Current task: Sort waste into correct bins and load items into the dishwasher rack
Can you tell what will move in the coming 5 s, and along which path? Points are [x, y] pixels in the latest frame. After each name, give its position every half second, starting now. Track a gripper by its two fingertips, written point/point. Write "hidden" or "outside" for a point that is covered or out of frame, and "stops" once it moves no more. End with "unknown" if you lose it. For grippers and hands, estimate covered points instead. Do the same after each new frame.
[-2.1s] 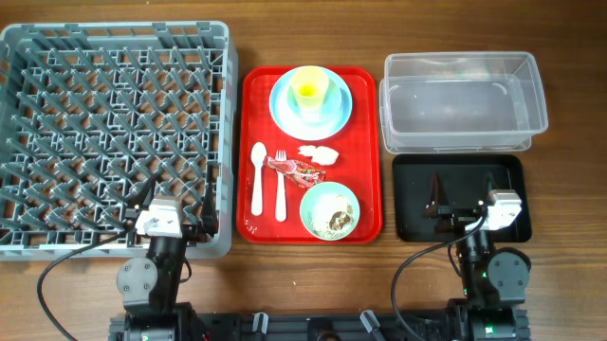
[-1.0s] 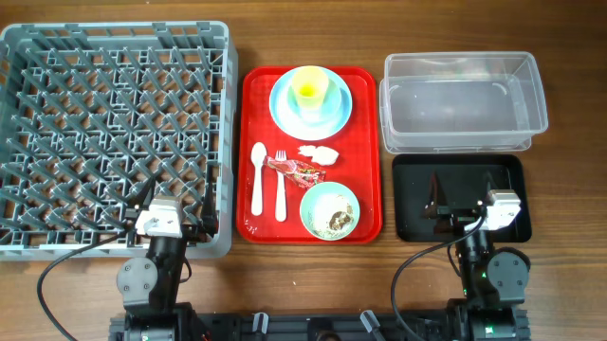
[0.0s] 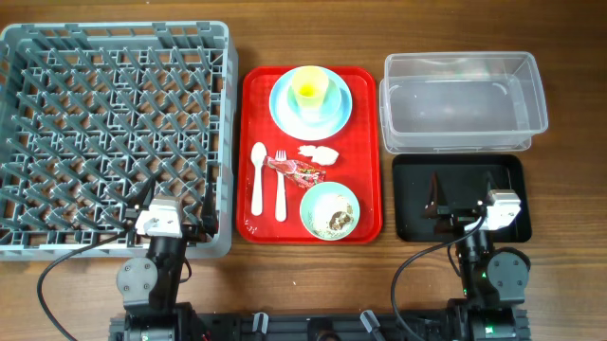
robot's left gripper: [154, 178]/[207, 182] [154, 178]/[207, 182] [154, 178]/[207, 182] [154, 178]/[207, 182] [154, 178]/[207, 182] [145, 170]/[200, 175] [167, 120]/[207, 110] [264, 147]/[282, 143] [274, 160]/[296, 154] [266, 167]/[288, 158] [259, 165]/[259, 165]

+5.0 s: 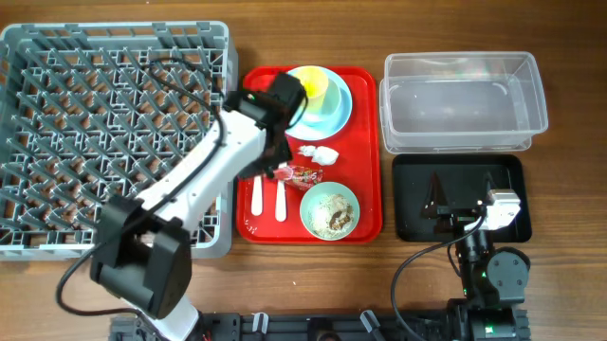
white plastic spoon: [257, 177] [257, 177] [257, 177] [257, 177] [258, 177] [261, 177] [245, 171] [173, 138] hidden hidden [162, 147]
robot's left gripper: [259, 165]/[259, 165] [265, 189]/[276, 186] [262, 178]/[281, 175] [251, 179]/[264, 178] [257, 178]/[265, 178] [263, 178]/[264, 178] [258, 164]/[260, 164] [179, 126]/[181, 126] [161, 118]/[162, 118] [139, 113]/[162, 113] [233, 123]/[236, 123]

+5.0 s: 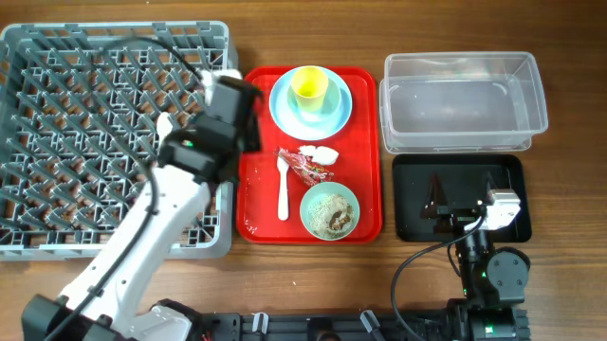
white plastic fork: [283, 184] [283, 184] [283, 180] [285, 176] [281, 176] [276, 177] [275, 177] [274, 176] [270, 171] hidden hidden
robot's left gripper: [233, 123]/[236, 123] [280, 173]/[293, 171] [277, 168]/[292, 165] [283, 165]/[284, 165] [272, 164]/[278, 163] [264, 166]/[279, 164] [256, 161]/[269, 157] [263, 165]/[273, 162] [268, 162]/[269, 162] [251, 115]/[251, 115] [158, 108]/[158, 108]

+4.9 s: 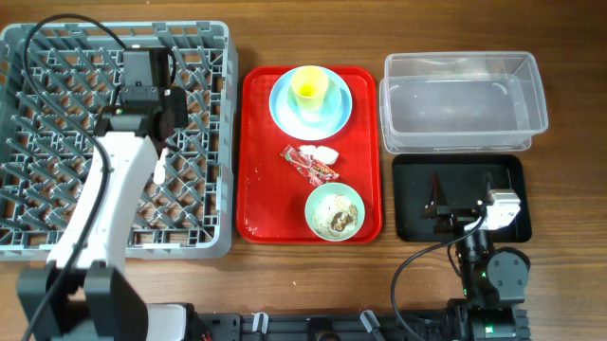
robot's left gripper: [157, 102]/[158, 102] [160, 112]/[177, 113] [167, 116]/[184, 116] [175, 126]/[188, 126] [162, 103]/[176, 102] [209, 101]/[244, 96] [192, 99]/[237, 83] stops
robot's right gripper: [435, 173]/[484, 173] [435, 173]/[484, 173] [435, 173]/[484, 173] [435, 173]/[484, 173] [435, 173]/[484, 173] [435, 173]/[484, 173] [435, 173]/[484, 173] [435, 173]/[484, 173] [436, 168]/[481, 167] [356, 117]/[400, 119] [314, 158]/[336, 153]

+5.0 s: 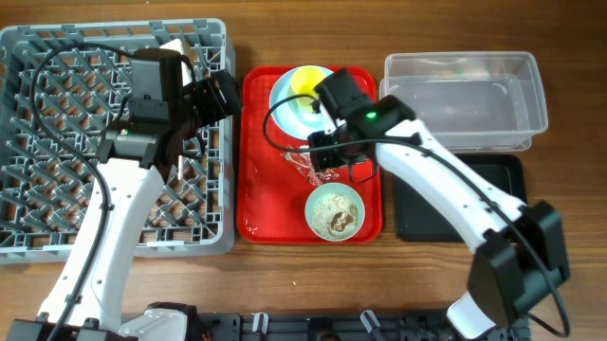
crumpled white napkin: [320, 154] [320, 154] [320, 154] [320, 154] [320, 154] [352, 132] [384, 110] [410, 93] hidden [410, 119] [410, 119]
robot's right gripper: [314, 158]/[336, 153] [321, 168]/[343, 162] [319, 164]/[343, 157] [319, 162]/[343, 155] [323, 162]/[345, 156] [338, 158]/[338, 158] [419, 92]/[420, 92] [409, 97]/[438, 102] [330, 133]/[353, 120] [303, 181]/[320, 162] [304, 183]/[320, 162]

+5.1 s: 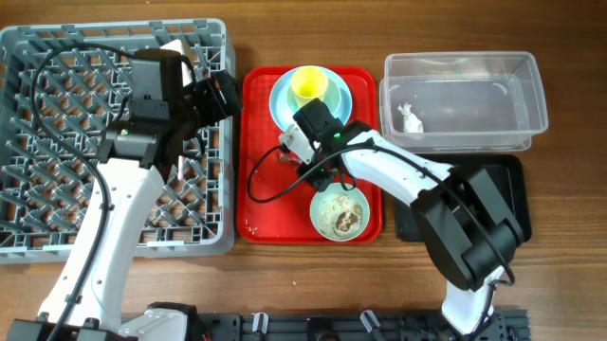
red candy wrapper: [306, 165] hidden hidden [427, 110] hidden [427, 110] stops
green bowl with food scraps: [340, 212] [340, 212] [340, 212] [340, 212] [340, 212] [340, 212] [340, 211] [341, 206] [342, 200] hidden hidden
robot's right gripper: [309, 177]/[317, 166] [314, 128]/[314, 128] [442, 90]/[442, 90] [424, 112]/[447, 111] [328, 186]/[342, 178] [332, 208]/[333, 208] [339, 195]/[340, 195] [348, 161]/[349, 161] [326, 172]/[340, 165] [310, 212]/[321, 203] [320, 219]/[326, 215]

